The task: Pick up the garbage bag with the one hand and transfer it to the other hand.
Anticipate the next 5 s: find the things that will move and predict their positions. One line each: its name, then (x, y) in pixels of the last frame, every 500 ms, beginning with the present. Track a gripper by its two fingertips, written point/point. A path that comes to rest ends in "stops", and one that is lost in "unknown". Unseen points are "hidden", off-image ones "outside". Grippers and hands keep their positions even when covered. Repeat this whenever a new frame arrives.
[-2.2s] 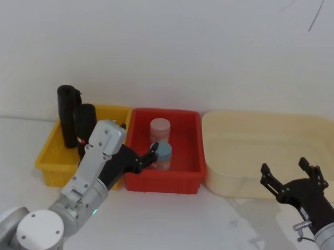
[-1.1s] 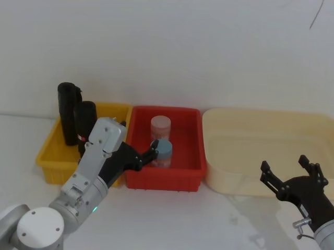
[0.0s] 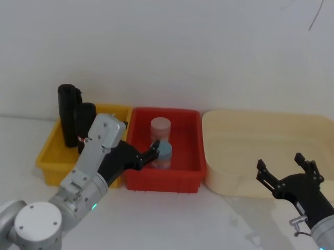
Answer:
robot's left gripper: (134, 123)/(164, 142) (125, 98)/(156, 118) (74, 86)/(110, 104) (39, 95)/(77, 110) (33, 99)/(67, 111) (49, 101)/(79, 113) (75, 107)/(101, 120) (83, 107)/(107, 120) (84, 108)/(108, 121) (88, 108)/(112, 122) (89, 108)/(112, 121)
robot's right gripper: (259, 165)/(296, 157) (238, 150)/(273, 140) (204, 141)/(237, 130) (172, 142)/(205, 131) (153, 143)/(185, 132) (151, 144)/(182, 134) (149, 145)/(179, 136) (144, 147)/(174, 137) (140, 148)/(170, 139) (136, 149)/(165, 139) (136, 147)/(165, 136)

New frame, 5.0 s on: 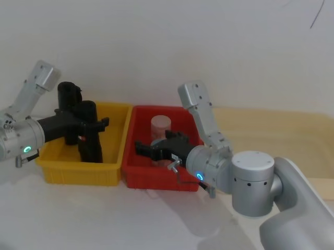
toothpick jar with blue lid: (161, 155) (161, 155) (161, 155) (161, 155) (161, 155) (160, 155) (158, 156) (156, 156) (153, 157) stops
robot's right gripper: (136, 147)/(165, 136) (139, 147)/(168, 136) (146, 149)/(174, 138) (146, 154)/(173, 143) (144, 154)/(172, 144) (143, 154)/(171, 144) (140, 156)/(167, 145) (142, 155)/(162, 146) stops

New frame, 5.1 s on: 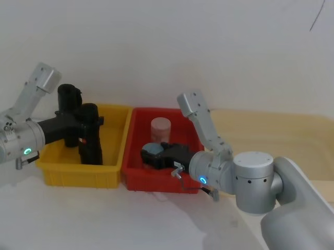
black garbage bag roll: (89, 135) (89, 135) (89, 131) (92, 104) (112, 68) (142, 55) (160, 58) (164, 59) stops
toothpick jar with blue lid: (153, 157) (153, 157) (152, 152) (158, 127) (192, 110) (230, 111) (251, 115) (255, 117) (253, 126) (251, 137) (250, 141)
robot's left gripper: (96, 111)/(107, 118) (96, 112)/(106, 117) (97, 110)/(105, 115) (100, 82)/(108, 88) (120, 33)/(129, 39) (152, 27)/(159, 33) (172, 31)/(178, 36) (175, 31)/(181, 36) stops
robot's right gripper: (142, 154)/(160, 147) (142, 154)/(160, 147) (143, 153)/(160, 146) (146, 124)/(164, 118) (181, 93)/(201, 87) (224, 104)/(245, 100) (248, 105)/(268, 103) (249, 106)/(270, 104) (247, 116)/(267, 113) (243, 120)/(272, 116) (234, 121)/(264, 116)

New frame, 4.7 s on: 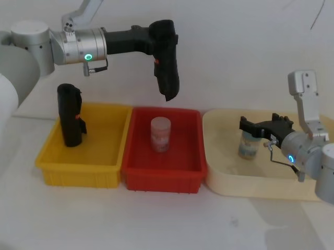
robot's right gripper: (242, 121)/(272, 117) (225, 120)/(255, 114) (181, 122)/(212, 113) (159, 112)/(191, 105) (155, 94)/(187, 88) (148, 83)/(180, 76) (143, 76)/(175, 69) (140, 70)/(171, 64) (141, 67)/(173, 62) (146, 65)/(168, 61) (148, 64)/(166, 61)

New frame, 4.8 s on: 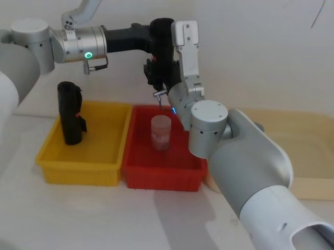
black garbage bag roll: (163, 58) (163, 58) (165, 56) (168, 54) (170, 52) (207, 52) (243, 52) (280, 52) (286, 65) (294, 106) (300, 156)
robot's left gripper: (176, 31)/(182, 36) (176, 31)/(182, 36) (176, 31)/(182, 36) (175, 30)/(184, 37) (172, 27)/(187, 41) stops
robot's right gripper: (148, 64)/(166, 61) (148, 64)/(165, 61) (148, 64)/(165, 61) (148, 64)/(165, 61) (155, 59)/(173, 57) (200, 50)/(219, 49) (239, 50)/(259, 50) (262, 58)/(283, 58) (271, 74)/(291, 73) (275, 82)/(301, 81) (273, 86)/(308, 85)

